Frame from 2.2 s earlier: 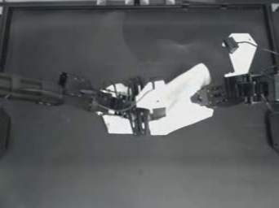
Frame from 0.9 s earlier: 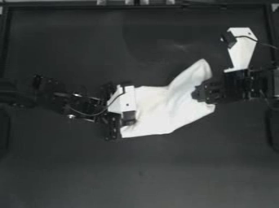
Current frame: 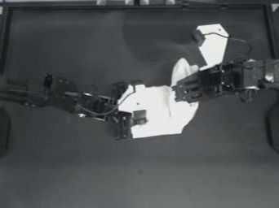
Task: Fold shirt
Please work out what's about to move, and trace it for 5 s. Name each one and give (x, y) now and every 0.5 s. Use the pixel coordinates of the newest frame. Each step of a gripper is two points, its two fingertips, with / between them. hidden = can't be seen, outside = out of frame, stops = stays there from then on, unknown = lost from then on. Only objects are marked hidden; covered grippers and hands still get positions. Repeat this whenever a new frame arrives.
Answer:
white shirt: (158, 106) (157, 106) (155, 108) (153, 109) (151, 110) (150, 110) (150, 110) (150, 110) (150, 110) (150, 110) (146, 110)
robot's left gripper: (148, 107)/(150, 130) (130, 91)/(133, 116) (112, 91)/(115, 116) (107, 93)/(110, 117) (99, 93)/(103, 117) (95, 90)/(100, 114) (107, 71)/(114, 97) (145, 66)/(152, 92) (164, 73)/(171, 98) (154, 88)/(160, 111) (139, 95)/(145, 118)
robot's right gripper: (177, 91)/(178, 91) (174, 94)/(176, 94) (159, 101)/(161, 101) (144, 107)/(146, 107) (129, 113)/(144, 108) (122, 113)/(148, 100) (147, 108)/(171, 94) (172, 109)/(193, 94) (183, 112)/(201, 99) (181, 112)/(198, 97) (170, 118)/(184, 100)

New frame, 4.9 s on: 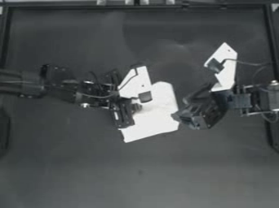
white shirt: (146, 110) (145, 111) (144, 111) (144, 111) (144, 117) (145, 125) stops
robot's left gripper: (141, 95)/(146, 117) (138, 98)/(143, 121) (139, 99)/(144, 122) (141, 102)/(145, 125) (143, 108)/(146, 131) (142, 116)/(144, 139) (142, 113)/(143, 137) (146, 104)/(147, 129) (148, 116)/(147, 143) (143, 124)/(141, 150) (137, 127)/(134, 152)
robot's right gripper: (171, 118)/(186, 100) (161, 118)/(175, 95) (158, 111)/(170, 94) (154, 117)/(163, 104) (157, 133)/(166, 120) (158, 145)/(166, 131) (155, 147)/(163, 125) (159, 136)/(166, 113) (160, 124)/(165, 101) (160, 125)/(162, 101) (158, 129)/(159, 106)

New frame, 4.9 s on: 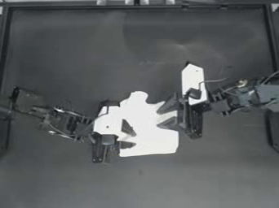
robot's left gripper: (137, 125)/(135, 151) (132, 132)/(130, 156) (129, 136)/(127, 160) (131, 131)/(129, 153) (136, 112)/(135, 136) (141, 105)/(141, 128) (140, 109)/(140, 131) (144, 104)/(145, 126) (133, 96)/(134, 120) (112, 99)/(113, 125) (96, 102)/(97, 128)
robot's right gripper: (159, 127)/(159, 103) (157, 126)/(158, 104) (157, 127)/(158, 107) (157, 126)/(157, 105) (161, 122)/(159, 99) (175, 126)/(173, 100) (179, 126)/(176, 100) (179, 128)/(176, 101) (179, 126)/(177, 100) (185, 127)/(185, 100) (199, 127)/(200, 99)

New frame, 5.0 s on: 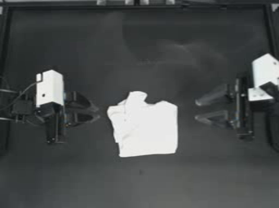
robot's left gripper: (97, 102)/(98, 128) (83, 102)/(83, 128) (75, 103)/(75, 129) (69, 104)/(69, 130) (59, 103)/(58, 129) (52, 103)/(51, 129) (51, 103)/(49, 129) (47, 102)/(45, 129) (44, 101)/(42, 128) (40, 97)/(39, 124) (36, 97)/(35, 123)
robot's right gripper: (198, 127)/(198, 100) (211, 126)/(211, 98) (212, 125)/(213, 97) (220, 123)/(220, 96) (220, 124)/(221, 96) (225, 123)/(225, 95) (226, 123)/(226, 95) (232, 123)/(231, 94) (234, 121)/(233, 92) (235, 116)/(236, 87) (238, 115)/(239, 86)

